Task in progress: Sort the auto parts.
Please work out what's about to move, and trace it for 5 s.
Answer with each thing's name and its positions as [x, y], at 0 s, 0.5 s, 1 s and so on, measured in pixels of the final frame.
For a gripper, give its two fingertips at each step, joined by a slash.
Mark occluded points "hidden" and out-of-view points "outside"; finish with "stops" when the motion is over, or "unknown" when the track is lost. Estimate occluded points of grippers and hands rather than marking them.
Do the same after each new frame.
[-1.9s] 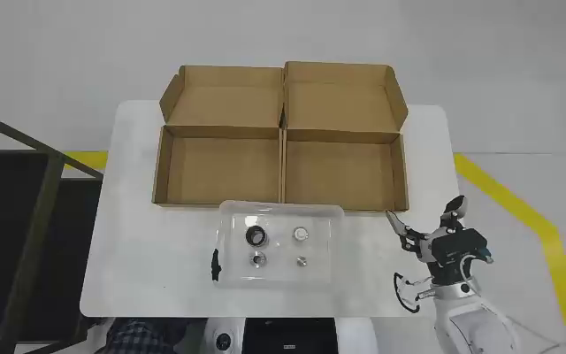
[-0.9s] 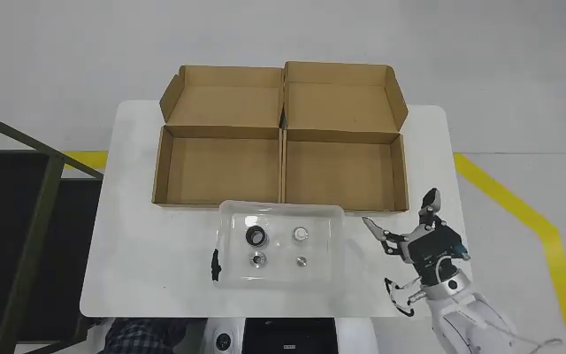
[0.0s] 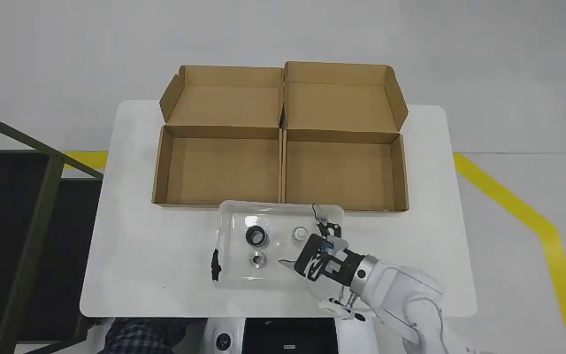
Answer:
small white bottle: [301, 235] [301, 235] [301, 235] [296, 230] [291, 225] [286, 220] [307, 200] [326, 186] [330, 176] [317, 164] [307, 162]
robot's right gripper: [279, 265]/[311, 207] [281, 271]/[307, 215] [286, 256]/[306, 219] [289, 245]/[298, 226] [284, 243]/[293, 224] [277, 230]/[286, 209] [294, 209]/[302, 189] [325, 192]/[333, 173] [320, 184]/[330, 167] [306, 163]/[322, 151] [295, 161]/[310, 150]

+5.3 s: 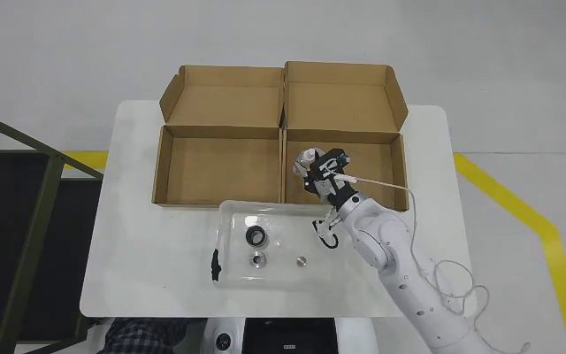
small metal part with beige end: [302, 261] [302, 261] [302, 261] [302, 261] hidden [302, 261] hidden hidden hidden hidden [280, 232]
robot's right gripper: [294, 162]/[308, 153] [294, 165]/[308, 156] [284, 178]/[320, 153] [277, 209]/[320, 161] [279, 271]/[306, 210] [294, 281]/[313, 222] [299, 277]/[313, 225] [297, 277]/[304, 238] [297, 269]/[300, 251] [293, 258]/[294, 253] [277, 235]/[279, 230]

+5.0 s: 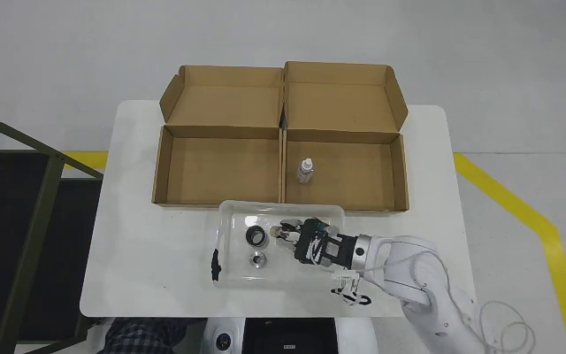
small metal part with beige end: [280, 232] [290, 203] [306, 187] [327, 175] [340, 166] hidden hidden hidden hidden [324, 171] [324, 171]
robot's right gripper: [277, 235]/[279, 230] [288, 206]/[290, 200] [306, 189]/[309, 183] [318, 177]/[321, 172] [337, 165]/[341, 162] [335, 164]/[339, 160] [320, 171]/[323, 168] [322, 170]/[324, 167] [314, 179]/[327, 162] [313, 188]/[345, 148] [284, 222]/[297, 196]

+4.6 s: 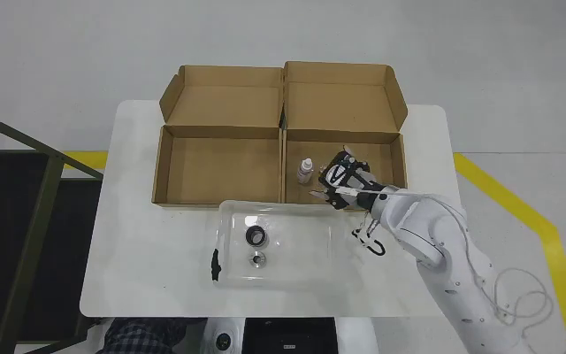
black cylindrical sleeve: [256, 236] [256, 236] [256, 236] [256, 236] [256, 236] [256, 236] hidden [252, 231] [257, 222] [264, 211] [271, 200]
robot's right gripper: [309, 196]/[343, 151] [272, 248]/[299, 188] [248, 264]/[269, 206] [244, 259]/[259, 212] [247, 248]/[257, 217] [251, 249]/[261, 219] [249, 244]/[256, 219] [245, 245]/[253, 219] [249, 234]/[259, 205] [262, 214]/[275, 184] [260, 213]/[273, 181]

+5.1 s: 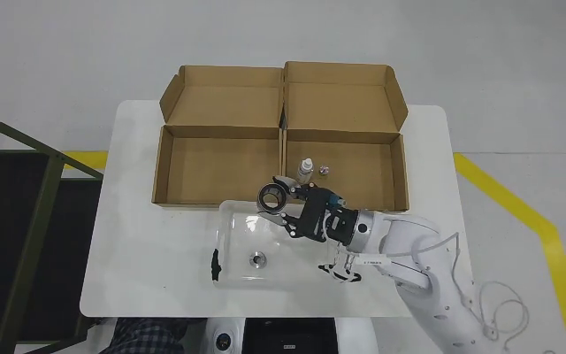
black cylindrical sleeve: [272, 197] [273, 196] [264, 183] [255, 174] [253, 176] [255, 182] [257, 187] stops
robot's right gripper: [259, 214]/[272, 181] [259, 214]/[272, 181] [253, 195]/[265, 168] [242, 183]/[255, 159] [243, 186]/[255, 164] [245, 190]/[258, 168] [248, 195]/[260, 173] [239, 198]/[262, 153] [234, 245]/[248, 185] [243, 276]/[249, 219] [251, 282]/[256, 231]

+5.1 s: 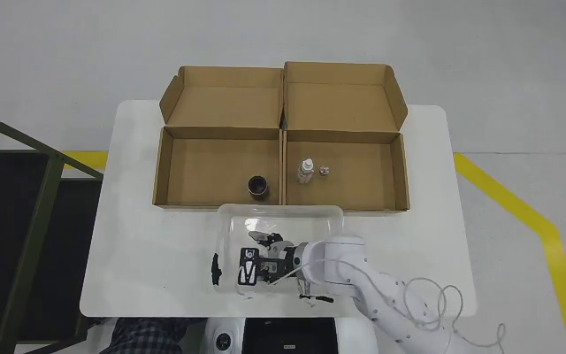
silver flanged metal fitting: hidden hidden hidden [246, 245] [247, 224] [248, 204] [257, 189] [263, 179] [263, 158] [264, 150] hidden
robot's right gripper: [251, 282]/[254, 233] [250, 272]/[251, 246] [246, 262]/[248, 245] [237, 254]/[241, 235] [226, 243]/[230, 222] [235, 213]/[241, 192] [249, 198]/[256, 177] [250, 186]/[258, 168] [248, 165]/[257, 149] [255, 153]/[264, 139] [256, 157]/[264, 143]

